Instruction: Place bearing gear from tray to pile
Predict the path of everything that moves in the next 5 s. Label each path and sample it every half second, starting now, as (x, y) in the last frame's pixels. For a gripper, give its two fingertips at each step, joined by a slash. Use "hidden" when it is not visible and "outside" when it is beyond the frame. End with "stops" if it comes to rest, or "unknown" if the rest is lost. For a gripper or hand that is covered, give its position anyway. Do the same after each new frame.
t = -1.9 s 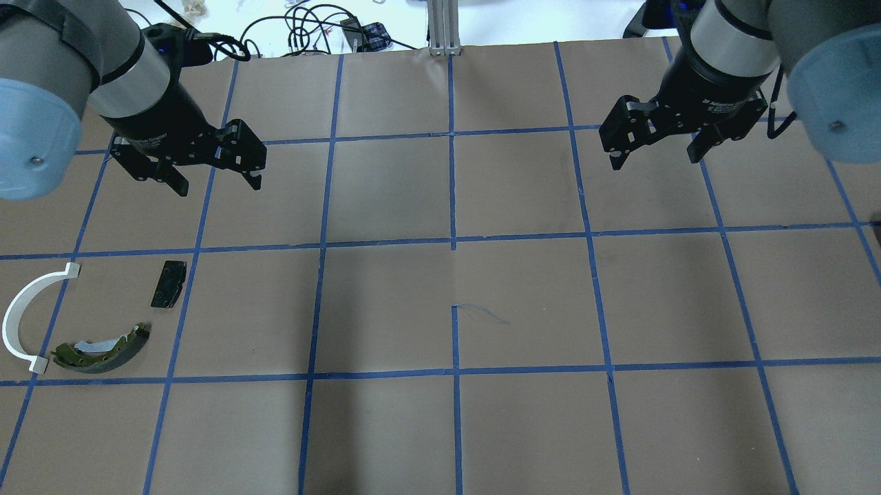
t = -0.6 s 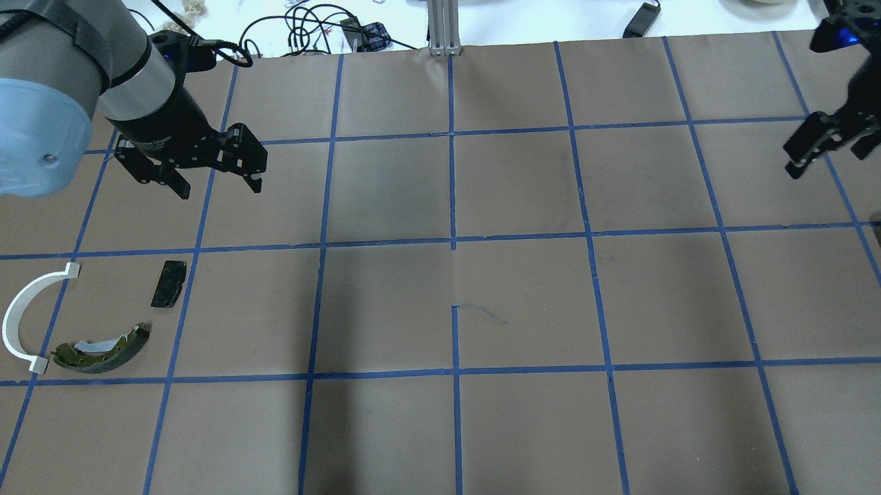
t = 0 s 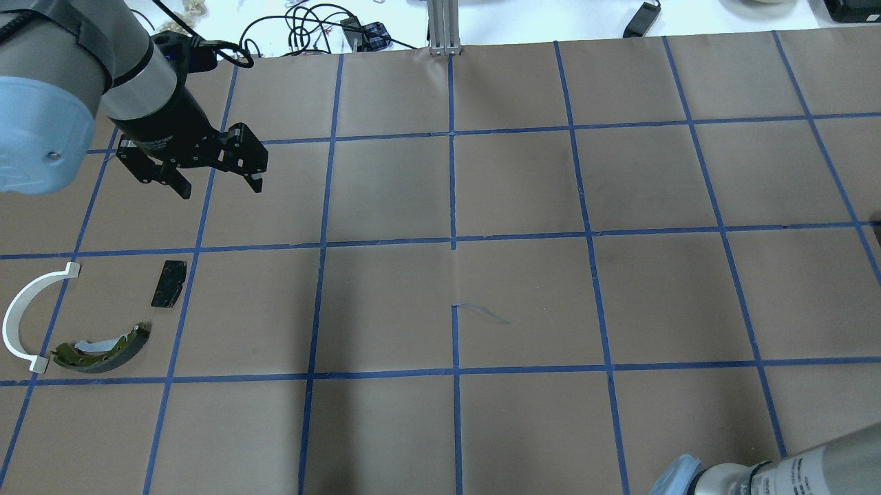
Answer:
small black bearing gear: hidden hidden hidden hidden hidden hidden hidden hidden (490, 237) (411, 271) (409, 260)
robot's right gripper: outside outside outside outside outside outside outside (669, 185)/(683, 183) (478, 241)/(492, 241) (413, 277)/(426, 277) (432, 228)/(468, 227)

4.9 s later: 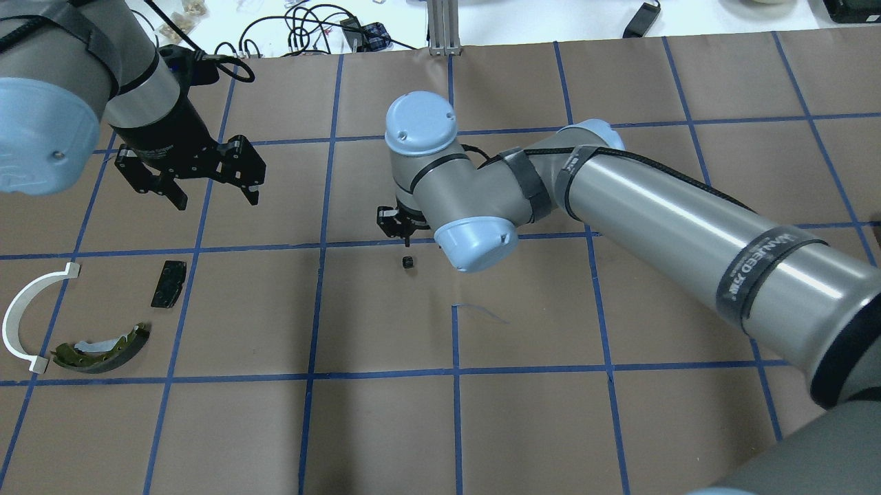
small black bearing gear: (407, 261) (412, 258) (413, 257) (413, 257) (413, 257) (413, 257) (412, 256) (404, 251) (375, 241) (271, 217) (170, 225)
robot's left gripper: (189, 205)/(254, 200) (205, 213)/(268, 208) (284, 216)/(340, 211) (352, 228)/(404, 225) (379, 240)/(427, 239) (389, 251)/(431, 251) (393, 256)/(426, 257) (404, 259)/(416, 259) (379, 238)/(391, 238) (272, 206)/(285, 207) (160, 221)/(173, 223)
robot's right gripper: (417, 246)/(444, 246) (538, 184)/(592, 180) (754, 181)/(803, 165) outside outside outside outside outside outside outside outside

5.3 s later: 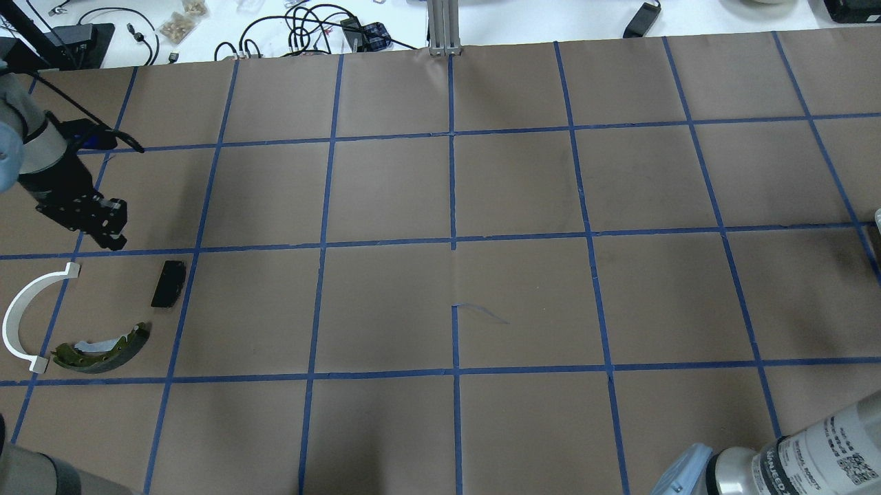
small black bearing gear: (116, 245) (96, 269) (110, 280) (123, 286) (127, 290) (128, 292) (128, 292) (128, 292) (128, 292) (128, 292) hidden
robot's left gripper: (113, 243)/(125, 244) (88, 270)/(100, 271) (102, 279)/(114, 280) (116, 286)/(127, 287) (119, 289)/(130, 290) (92, 273)/(134, 276) (89, 237)/(135, 241) (144, 210)/(194, 209) (252, 212)/(304, 207) (327, 242)/(378, 234) (353, 272)/(401, 264)
robot's right gripper: outside outside outside (736, 191)/(744, 182) (557, 191)/(569, 185) (434, 258)/(447, 256) (392, 284)/(411, 283) (443, 211)/(495, 207) (554, 141)/(618, 138) (571, 122)/(645, 117) (583, 138)/(657, 128)

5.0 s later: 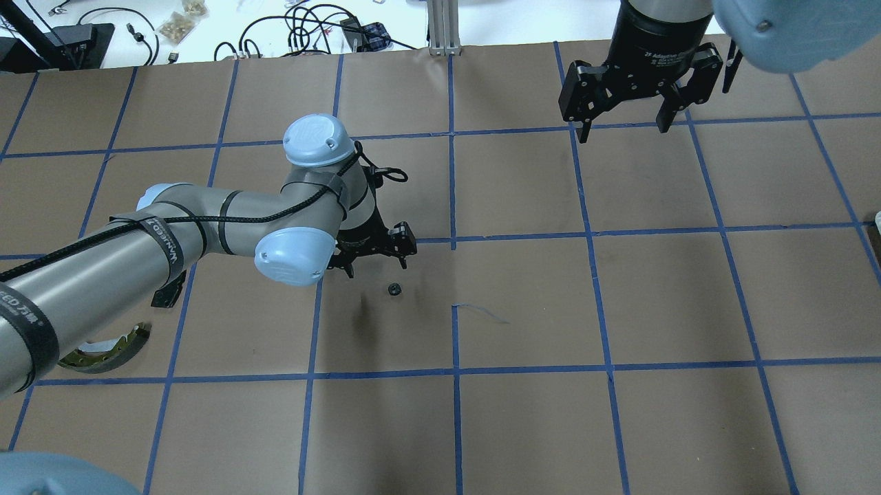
small black bearing gear: (394, 289) (394, 289) (394, 289) (394, 289) (366, 275) (293, 241) (221, 215) (150, 238) (95, 259) (104, 271) (109, 279)
robot's left gripper: (353, 273)/(401, 264) (363, 281)/(408, 272) (371, 285)/(410, 278) (377, 288)/(407, 282) (388, 284)/(399, 282) (341, 243)/(353, 240) (207, 212)/(219, 212) (108, 238)/(119, 239) (88, 257)/(97, 258) (101, 271)/(110, 271) (106, 279)/(115, 280)
robot's right gripper: (583, 139)/(657, 128) (586, 144)/(660, 133) (585, 141)/(659, 130) (585, 143)/(659, 131) (584, 150)/(657, 139) (585, 152)/(657, 141) (585, 155)/(657, 143) (584, 157)/(656, 145) (583, 147)/(655, 135) stops

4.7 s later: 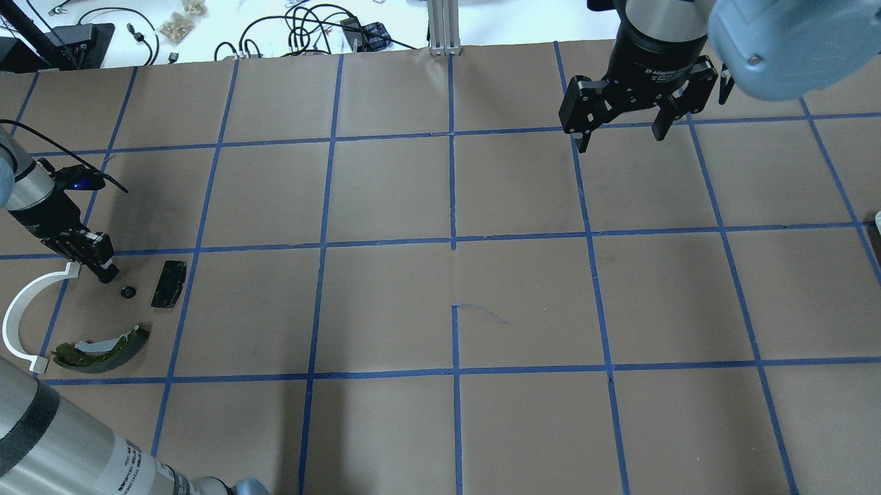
robot's left gripper: (105, 274)/(113, 275) (106, 281)/(115, 281) (107, 282)/(115, 283) (101, 281)/(117, 282) (80, 255)/(104, 255) (61, 185)/(112, 180) (132, 151)/(189, 148) (188, 169)/(250, 167) (213, 184)/(280, 184) (211, 197)/(278, 198) (205, 210)/(274, 211)
robot's right gripper: (583, 149)/(655, 137) (583, 149)/(654, 137) (583, 149)/(654, 137) (584, 149)/(655, 136) (586, 148)/(658, 135) (587, 146)/(659, 134) (589, 141)/(660, 128) (588, 140)/(659, 127) (596, 141)/(670, 129) (604, 140)/(680, 128) (608, 141)/(684, 129)

